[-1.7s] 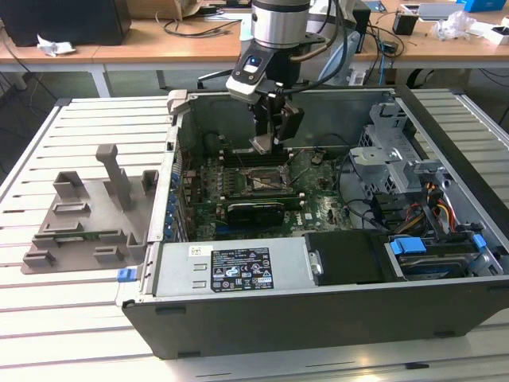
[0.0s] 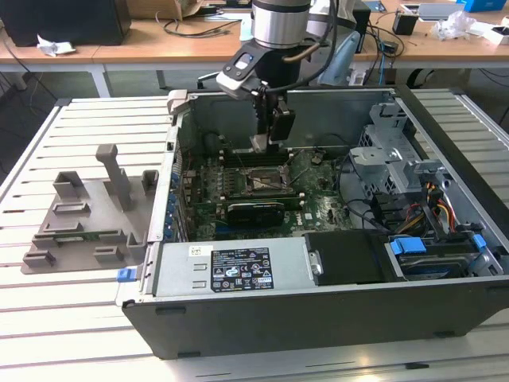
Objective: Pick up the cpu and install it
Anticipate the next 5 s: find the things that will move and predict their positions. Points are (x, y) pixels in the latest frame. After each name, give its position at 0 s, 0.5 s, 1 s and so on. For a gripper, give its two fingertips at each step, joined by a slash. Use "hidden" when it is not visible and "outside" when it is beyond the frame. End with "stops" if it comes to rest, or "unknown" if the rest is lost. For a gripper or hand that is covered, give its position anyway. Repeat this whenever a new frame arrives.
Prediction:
square silver CPU: (264, 143) (264, 143) (264, 143) (264, 143) (264, 145) (265, 149) (265, 152) (266, 153) (266, 155) (266, 158) (266, 161)
gripper: (275, 154)/(268, 139) (274, 154)/(268, 138) (273, 154)/(269, 138) (273, 154)/(269, 138) (273, 156)/(268, 141) (272, 161)/(268, 145) (273, 163)/(269, 148) (273, 164)/(271, 149) (273, 164)/(271, 149) (273, 167)/(271, 152) (273, 171)/(270, 156)

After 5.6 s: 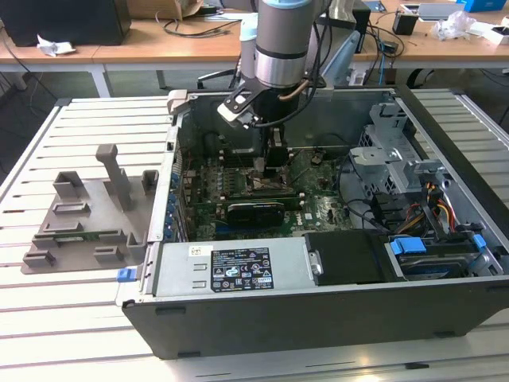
square silver CPU: (266, 165) (266, 170) (266, 174) stops
gripper: (272, 176)/(270, 161) (272, 182)/(270, 167) (272, 186)/(269, 171) stops

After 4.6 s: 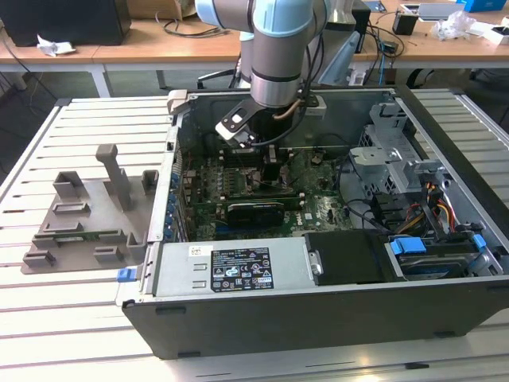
gripper: (268, 188)/(266, 173) (268, 188)/(266, 173) (268, 188)/(266, 173) (269, 188)/(266, 173) (269, 188)/(267, 173) (269, 190)/(266, 170) (269, 182)/(267, 168) (268, 178)/(268, 177) (268, 179)/(267, 179) stops

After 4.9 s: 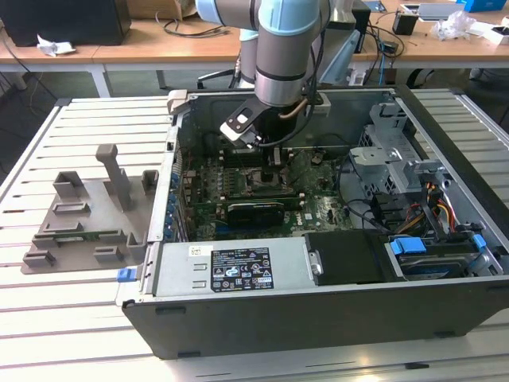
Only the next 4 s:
gripper: (270, 180)/(270, 180) (273, 178)/(273, 178) (273, 168)/(273, 168) (274, 161)/(274, 160) (275, 155)/(274, 155) (275, 150)/(275, 150) (276, 144)/(276, 144) (276, 136)/(276, 136) (277, 131)/(277, 131)

